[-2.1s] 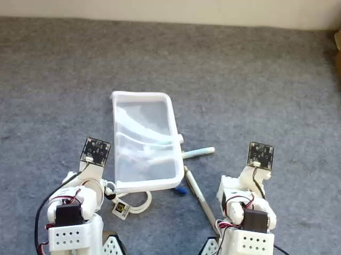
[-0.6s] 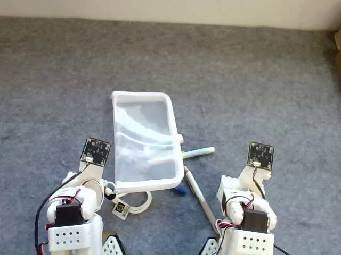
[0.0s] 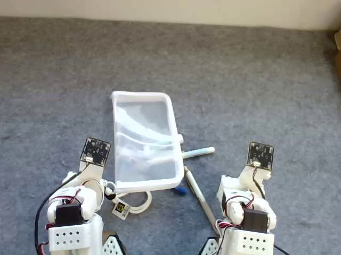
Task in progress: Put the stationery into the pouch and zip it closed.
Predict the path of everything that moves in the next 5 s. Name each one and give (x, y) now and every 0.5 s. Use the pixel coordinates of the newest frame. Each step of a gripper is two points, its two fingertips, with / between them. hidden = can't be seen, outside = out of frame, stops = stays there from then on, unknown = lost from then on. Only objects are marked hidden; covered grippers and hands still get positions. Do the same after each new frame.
translucent white zipper pouch: (147, 141) (147, 141) (147, 141) (147, 141) (147, 141) (147, 141) (148, 130) (152, 109) stops
left gripper: (92, 192)/(96, 193) (90, 191)/(94, 192) (72, 191)/(77, 191) (72, 191)/(77, 191) (71, 192)/(75, 192) (69, 192)/(73, 192) (69, 192)/(73, 192) (68, 193)/(72, 193) (64, 194)/(68, 194) (56, 196)/(60, 195) (56, 196)/(60, 195)
right gripper: (232, 192)/(237, 193) (232, 192)/(237, 193) (235, 169)/(239, 168) (218, 159)/(222, 156) (175, 176)/(181, 171) (153, 193)/(162, 186) (154, 177)/(162, 171) (161, 156)/(169, 151) (142, 160)/(152, 156) (120, 170)/(135, 166) (112, 171)/(129, 169)

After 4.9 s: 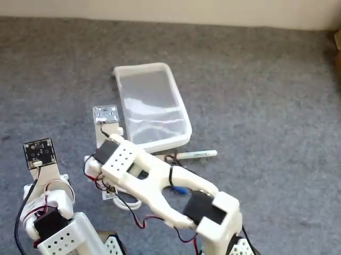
blue and black marker: (156, 178) (152, 180) (151, 177) stops
left gripper: (56, 196)/(60, 195) (56, 196)/(60, 195) (56, 196)/(60, 195) (56, 196)/(60, 195) (57, 192)/(62, 191) (62, 172)/(78, 170) (68, 155)/(109, 150) (96, 150)/(135, 156) (102, 146)/(137, 152) (107, 142)/(136, 148) (107, 142)/(123, 145)
right gripper: (111, 171)/(129, 168) (116, 171)/(129, 170) (120, 173)/(129, 172) (119, 172)/(126, 171) (123, 172)/(129, 169) (133, 166)/(139, 163) (140, 167)/(146, 162) (139, 165)/(144, 160) (139, 166)/(144, 160) (142, 165)/(148, 160) (155, 159)/(161, 154)

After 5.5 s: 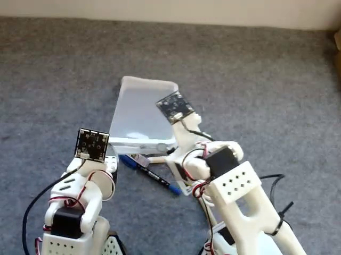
translucent white zipper pouch: (145, 115) (145, 114) (145, 115) (149, 119) (150, 124) (143, 131) (136, 135) (127, 135) (116, 135) (106, 135) (106, 135)
left gripper: (106, 141)/(110, 142) (106, 141)/(110, 142) (104, 141)/(113, 143) (100, 142)/(119, 145) (100, 145)/(118, 147) (100, 148)/(109, 149) (95, 145)/(100, 146) (86, 139)/(91, 140) (74, 135)/(79, 136) (62, 132)/(67, 132) (62, 132)/(67, 132)
right gripper: (168, 153)/(174, 149) (187, 146)/(193, 142) (191, 151)/(197, 147) (186, 161)/(192, 157) (188, 163)/(197, 158) (189, 166)/(204, 160) (192, 166)/(210, 159) (195, 164)/(213, 158) (187, 169)/(205, 162) (180, 174)/(196, 166) (181, 178)/(194, 171)

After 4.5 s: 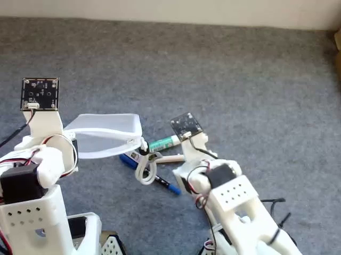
translucent white zipper pouch: (106, 135) (106, 135) (106, 135) (106, 135) (108, 134) (109, 129) (110, 125) (111, 122) stops
beige pen: (202, 200) (201, 198) (192, 191) (193, 190) (189, 165) (163, 138) (136, 111) (112, 95) (108, 103) (119, 121) (121, 124)
left gripper: (62, 132)/(67, 132) (62, 132)/(67, 132) (62, 132)/(67, 132) (62, 132)/(67, 132) (64, 130)/(69, 130) (66, 123)/(71, 123) (67, 117)/(72, 117) (68, 114)/(73, 114) stops
right gripper: (180, 174)/(196, 166) (181, 178)/(194, 171) (178, 171)/(184, 168) (177, 163)/(184, 160) (177, 145)/(186, 142) (152, 121)/(164, 117) (128, 97)/(141, 93) (103, 83)/(116, 78) (97, 92)/(109, 84) (103, 110)/(117, 96) (118, 110)/(134, 95)

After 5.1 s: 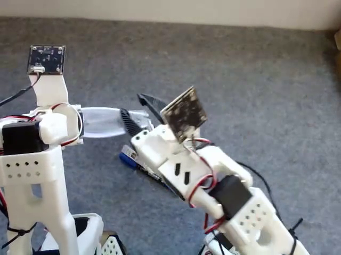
translucent white zipper pouch: (112, 122) (101, 123) (99, 124) stops
pastel pink and blue pen: hidden (182, 156) (182, 156) (182, 155) (181, 154) (181, 152) (185, 163) (186, 161) (180, 151) (174, 148) (144, 150)
left gripper: (70, 114)/(75, 114) (55, 117)/(60, 117) stops
right gripper: (121, 109)/(138, 95) (168, 121)/(186, 116) (186, 132)/(203, 138) (193, 137)/(208, 147) (196, 140)/(208, 151) (199, 143)/(209, 155) (202, 148)/(208, 155) (199, 140)/(205, 145) (187, 127)/(196, 130) (172, 118)/(184, 116) (132, 125)/(147, 121)

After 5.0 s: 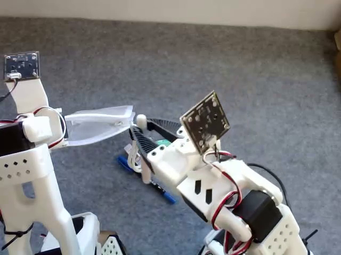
pastel pink and blue pen: (144, 150) (109, 126) (94, 106) (99, 115) (101, 119) (103, 124) (105, 126) stops
right gripper: (132, 125)/(147, 121) (102, 107)/(120, 100) (88, 90)/(105, 82) (90, 104)/(102, 95) (96, 107)/(111, 94) (102, 110)/(119, 92) (129, 106)/(150, 92) (151, 116)/(172, 113) (158, 135)/(177, 139) (162, 136)/(178, 147) (164, 138)/(177, 149)

